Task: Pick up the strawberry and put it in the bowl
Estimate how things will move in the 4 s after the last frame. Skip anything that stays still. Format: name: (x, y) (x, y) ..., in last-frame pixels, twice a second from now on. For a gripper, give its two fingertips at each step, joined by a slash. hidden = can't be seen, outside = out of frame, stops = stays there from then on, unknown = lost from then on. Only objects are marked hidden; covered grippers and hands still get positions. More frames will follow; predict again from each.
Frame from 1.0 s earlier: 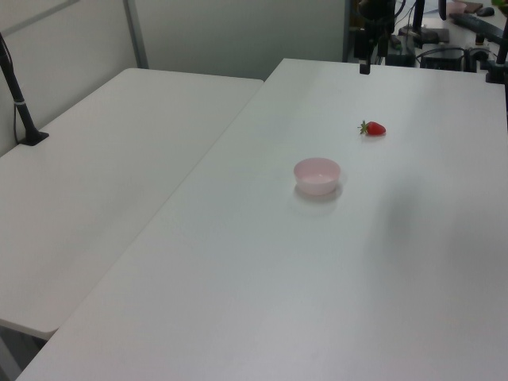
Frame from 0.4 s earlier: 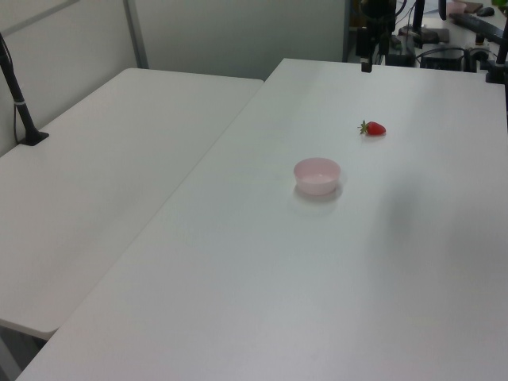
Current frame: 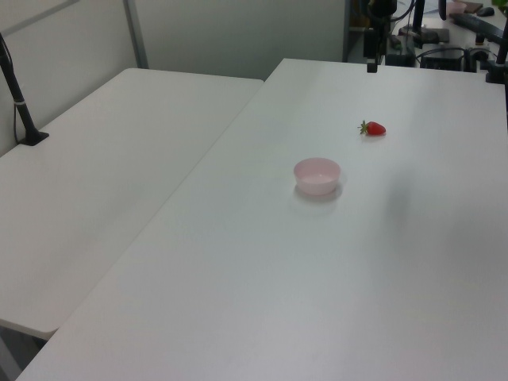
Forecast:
red strawberry: (373, 129) (373, 129) (373, 129) (373, 129) (373, 129) (365, 123) (341, 127) (324, 157) (322, 182)
gripper: (381, 56)/(372, 72) (384, 61)/(383, 76) (382, 94)/(380, 109) (379, 116)/(377, 130) (376, 128)/(375, 136) (374, 126)/(371, 133) (342, 119)/(338, 126) (326, 145)/(321, 155) (344, 123)/(331, 140)

